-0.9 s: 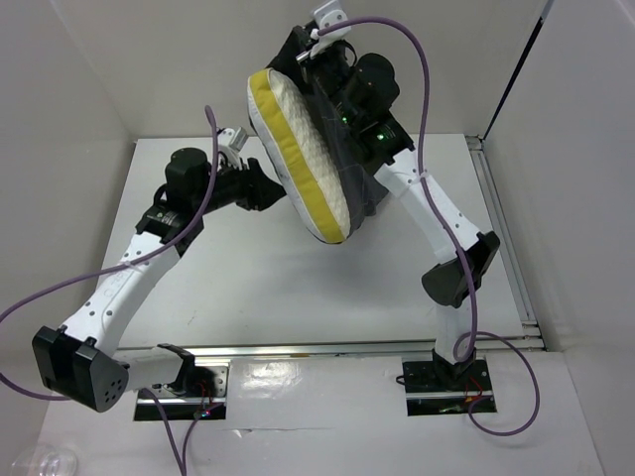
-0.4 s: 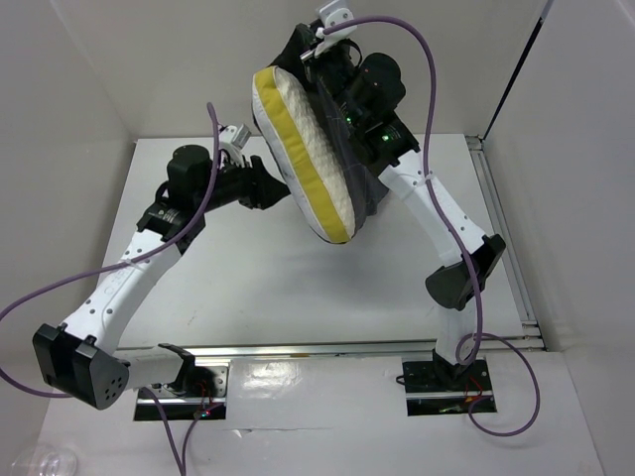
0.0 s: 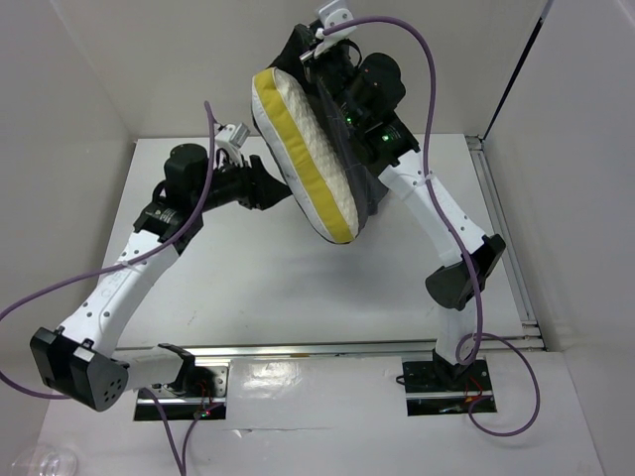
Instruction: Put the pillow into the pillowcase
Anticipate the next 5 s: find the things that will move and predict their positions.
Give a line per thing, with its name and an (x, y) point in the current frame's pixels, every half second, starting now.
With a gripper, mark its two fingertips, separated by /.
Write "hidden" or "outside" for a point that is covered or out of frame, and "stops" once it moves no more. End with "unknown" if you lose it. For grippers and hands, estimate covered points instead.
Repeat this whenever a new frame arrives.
white pillow with yellow stripe: (319, 157) (321, 157) (319, 158) (313, 142) (267, 134) (295, 144) (283, 151) (257, 183) (267, 161) (257, 142) (246, 122)
dark grey checked pillowcase: (332, 139) (331, 139) (328, 140) (320, 131) (269, 144) (300, 141) (290, 137) (264, 163) (274, 135) (263, 118) (251, 101)
robot's left gripper: (280, 184)/(293, 189) (283, 181)/(298, 186) (292, 190)/(296, 192) (279, 164)/(279, 164) (203, 93)/(203, 93) (218, 103)/(218, 103) (193, 57)/(193, 57) (229, 108)/(229, 108) (179, 32)/(179, 32) (222, 59)/(222, 59) outside
robot's right gripper: (296, 25)/(296, 25) (293, 27)/(293, 27) (289, 29)/(289, 29) (318, 16)/(318, 16) outside (388, 1)/(388, 1) outside (361, 48)/(361, 48) outside (369, 28)/(369, 28) outside

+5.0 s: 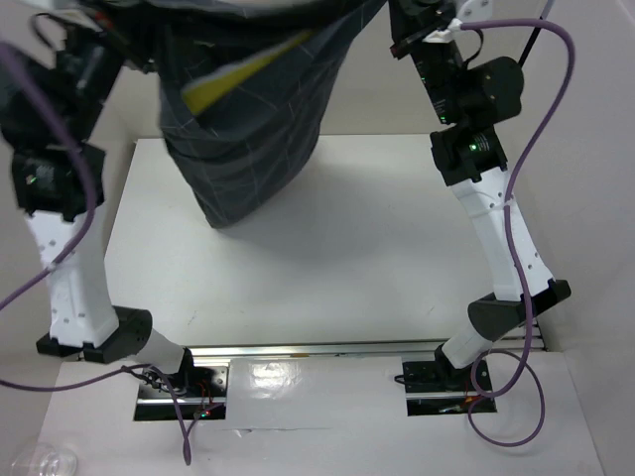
white pillow with yellow stripe: (245, 120) (286, 182) (312, 190) (310, 204) (301, 226) (301, 226) (301, 226) (301, 226) (302, 225) (314, 223) (327, 222)
dark grey checked pillowcase: (250, 99) (292, 148) (312, 168) (309, 196) (301, 223) (301, 223) (301, 223) (301, 224) (301, 223) (312, 222) (325, 221)
robot's left gripper: outside outside (212, 47)/(212, 47) (222, 101)/(222, 101) (178, 77)/(209, 80) (276, 135)/(276, 135) (307, 191)/(307, 191) (306, 196)/(306, 196) (293, 189)/(293, 189) (164, 162)/(164, 162) (177, 165)/(191, 168)
robot's right gripper: outside outside outside (353, 74)/(353, 74) (329, 91)/(334, 86) (339, 166)/(339, 166) (312, 207)/(312, 207) (319, 221)/(319, 221) (326, 229)/(326, 229) (359, 228)/(359, 228) (377, 216)/(378, 216)

